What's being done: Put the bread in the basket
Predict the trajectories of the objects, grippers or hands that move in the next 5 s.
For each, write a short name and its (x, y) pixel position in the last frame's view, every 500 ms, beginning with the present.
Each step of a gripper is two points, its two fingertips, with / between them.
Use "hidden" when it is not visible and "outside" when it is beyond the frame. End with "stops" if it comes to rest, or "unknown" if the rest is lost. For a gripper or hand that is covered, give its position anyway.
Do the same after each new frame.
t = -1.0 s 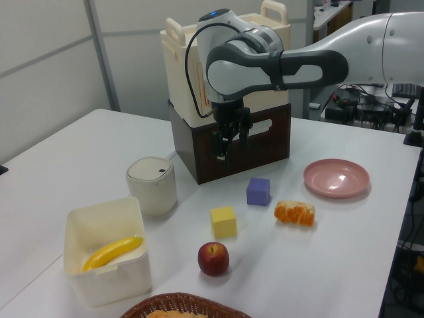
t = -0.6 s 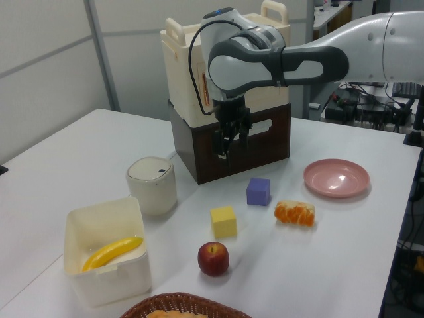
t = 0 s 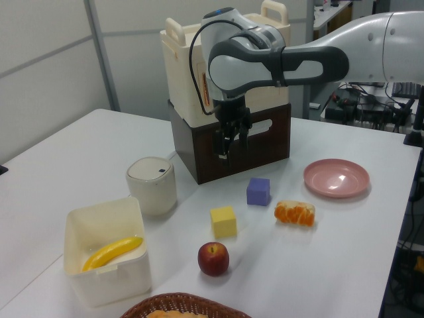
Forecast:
orange bread roll: (295, 213) (295, 213) (295, 213) (295, 213) (295, 213) (295, 213) (295, 213) (294, 212) (282, 211) (256, 212) (226, 252)
gripper: (244, 148)/(227, 165) (243, 147)/(228, 165) (249, 139)/(235, 156) (275, 146)/(265, 164) (303, 155)/(296, 171) (298, 177)/(292, 193) (296, 192)/(290, 209) (295, 206)/(293, 217) (285, 199)/(285, 201) (257, 204)/(256, 206) (226, 244)/(225, 247)

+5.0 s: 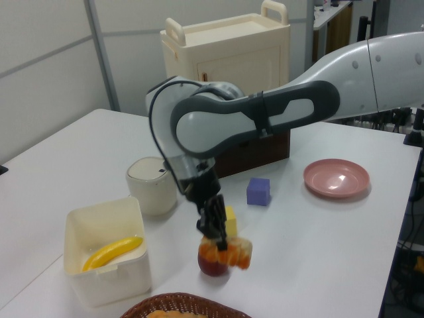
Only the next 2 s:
gripper: (226, 245)/(225, 247) (206, 283)/(198, 305) (205, 252)/(193, 284) (216, 189)/(200, 213) (239, 149)/(223, 169)

